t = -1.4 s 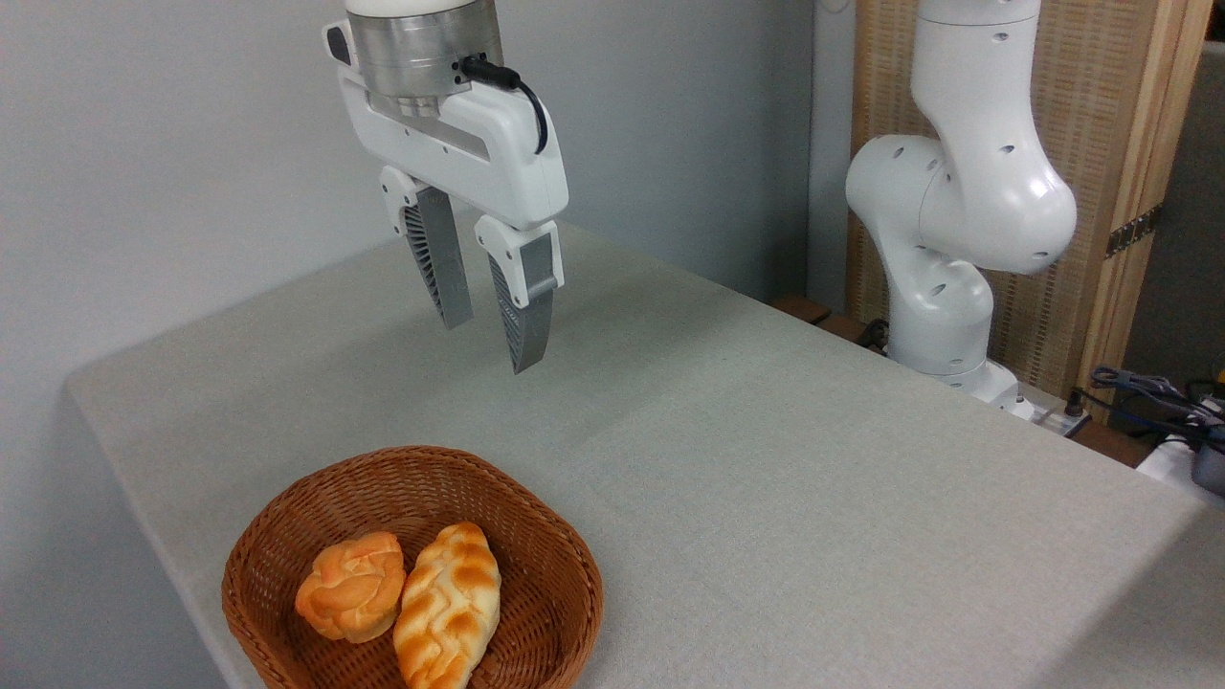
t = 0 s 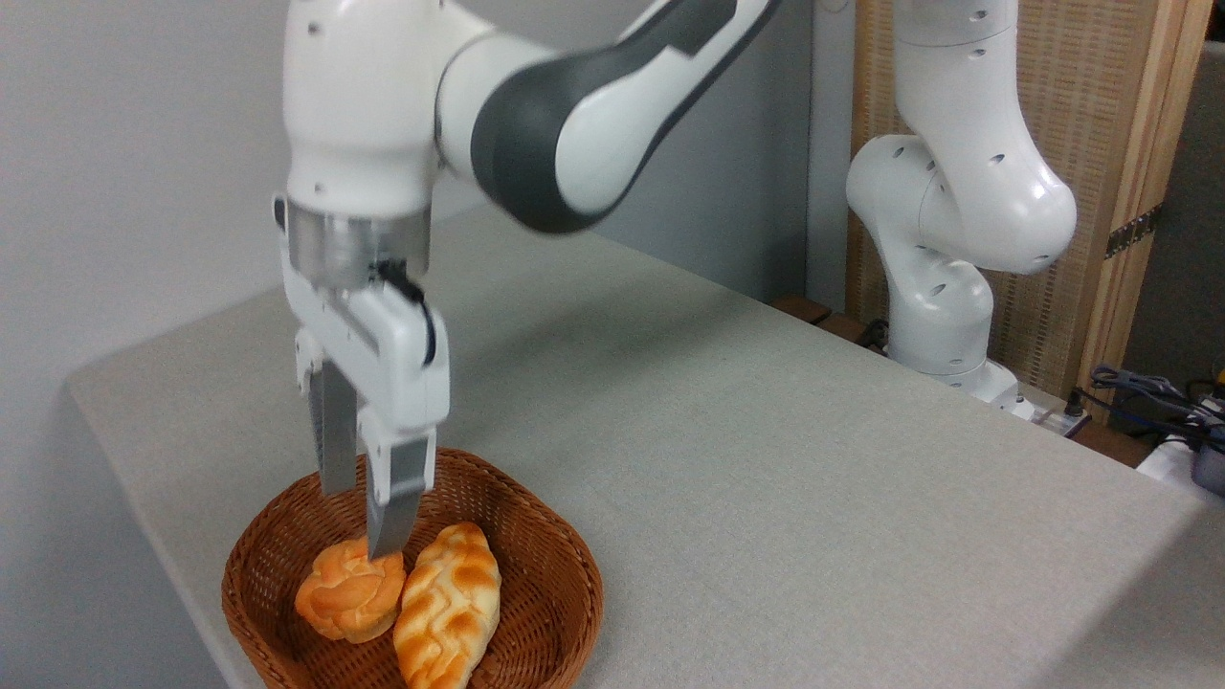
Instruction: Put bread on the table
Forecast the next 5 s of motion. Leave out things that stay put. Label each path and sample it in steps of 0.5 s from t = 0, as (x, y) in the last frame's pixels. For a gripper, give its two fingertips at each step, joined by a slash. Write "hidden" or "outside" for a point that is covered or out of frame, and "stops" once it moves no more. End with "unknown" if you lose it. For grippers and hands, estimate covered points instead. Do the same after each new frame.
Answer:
small round bread roll: (350, 586) (350, 587) (350, 588) (350, 590) (346, 586) (335, 509) (457, 390) (511, 411) (537, 432) (558, 444) (565, 446)
robot gripper: (337, 492)/(383, 555) (339, 515)/(380, 570) (342, 538)/(376, 586) (344, 561)/(373, 601) (346, 565)/(364, 586) (333, 484)/(352, 503) (452, 362)/(471, 379) (502, 389)/(521, 408) (517, 394)/(544, 421) (503, 369)/(543, 414) (428, 294)/(482, 344)

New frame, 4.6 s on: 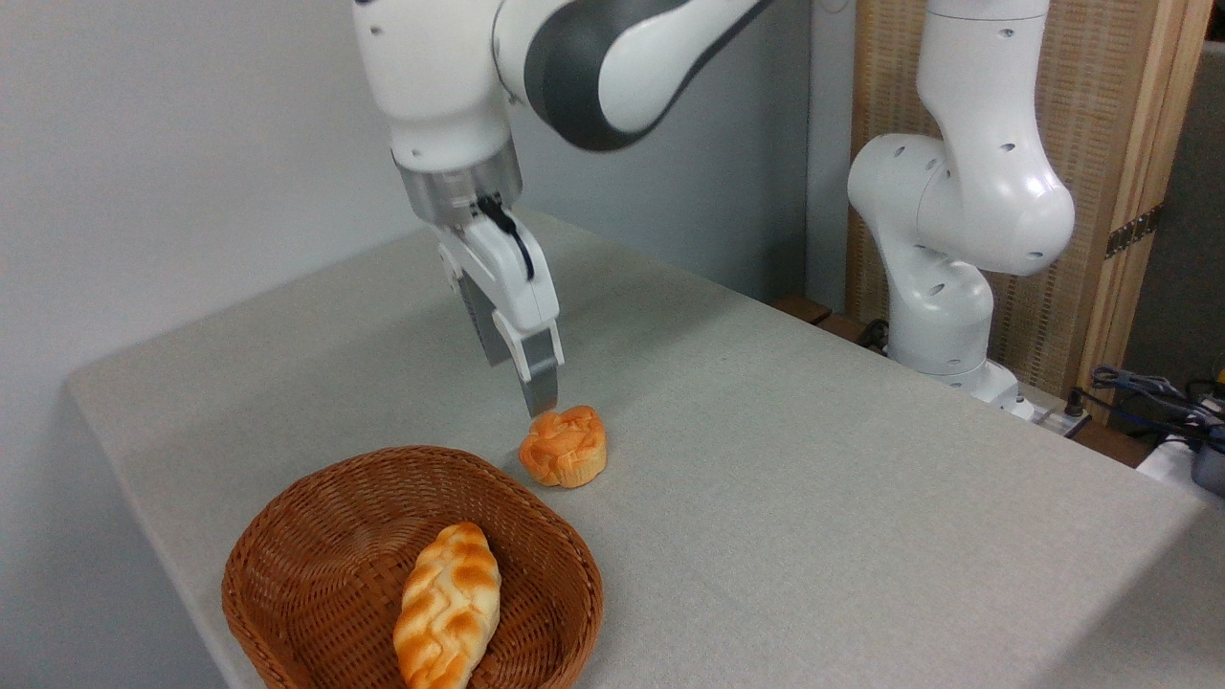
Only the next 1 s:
robot gripper: (500, 362)/(542, 411) (410, 278)/(467, 327) (410, 308)/(469, 354)

